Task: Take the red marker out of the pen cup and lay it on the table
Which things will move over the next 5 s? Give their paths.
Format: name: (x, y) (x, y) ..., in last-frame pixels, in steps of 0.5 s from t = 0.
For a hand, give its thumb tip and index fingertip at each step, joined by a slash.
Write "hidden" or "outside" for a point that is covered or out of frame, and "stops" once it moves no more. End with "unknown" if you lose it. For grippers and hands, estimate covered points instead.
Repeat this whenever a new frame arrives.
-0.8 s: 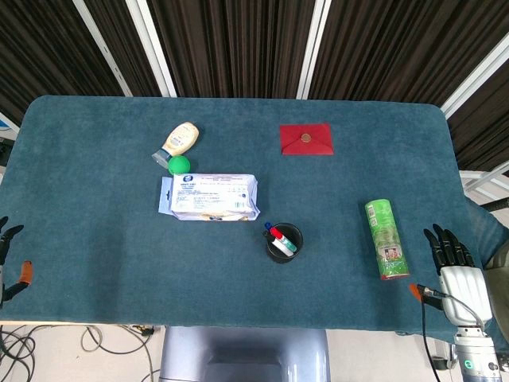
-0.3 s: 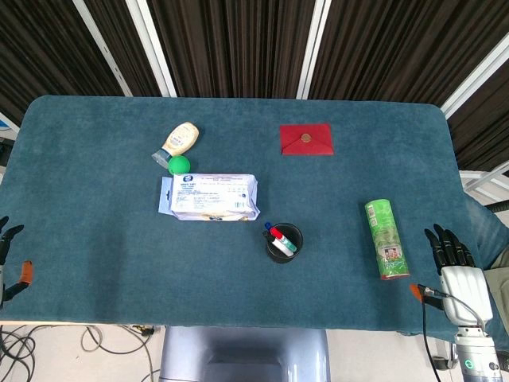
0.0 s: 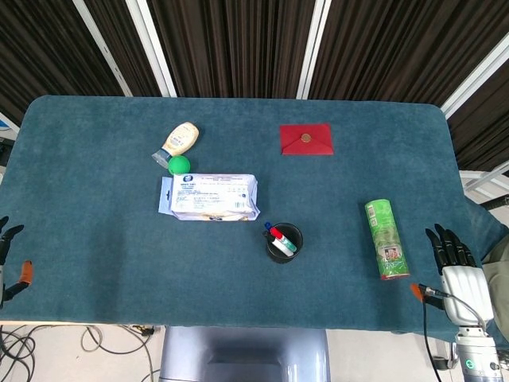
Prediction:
red-capped marker: (284, 240) (284, 240) (284, 240) (284, 240) (284, 240) (283, 241) (283, 242) (285, 241) (291, 232) (330, 215) (360, 224)
right robot hand: (412, 285)/(426, 230) (403, 287)/(419, 229) (368, 245)/(366, 207) (314, 247)/(313, 220) (287, 245)/(284, 224) (279, 244)/(278, 226) (274, 244)/(275, 229) (277, 240)/(279, 228) (286, 232)/(289, 219) (328, 215)/(333, 202) (357, 223)/(361, 210)

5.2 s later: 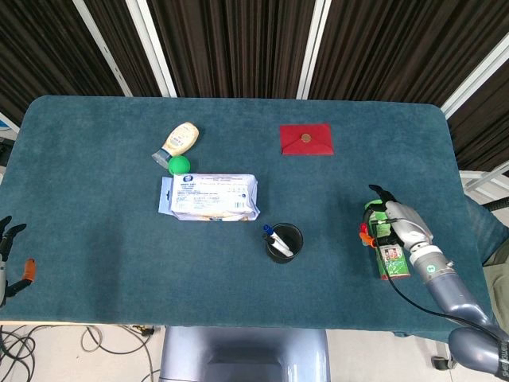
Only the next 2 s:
red-capped marker: (364, 235) (342, 236) (324, 232) stops
right robot hand: (360, 234)/(364, 221) (345, 238)/(345, 212) (355, 239)/(358, 182) (390, 269)/(401, 213) (405, 284)/(419, 228)

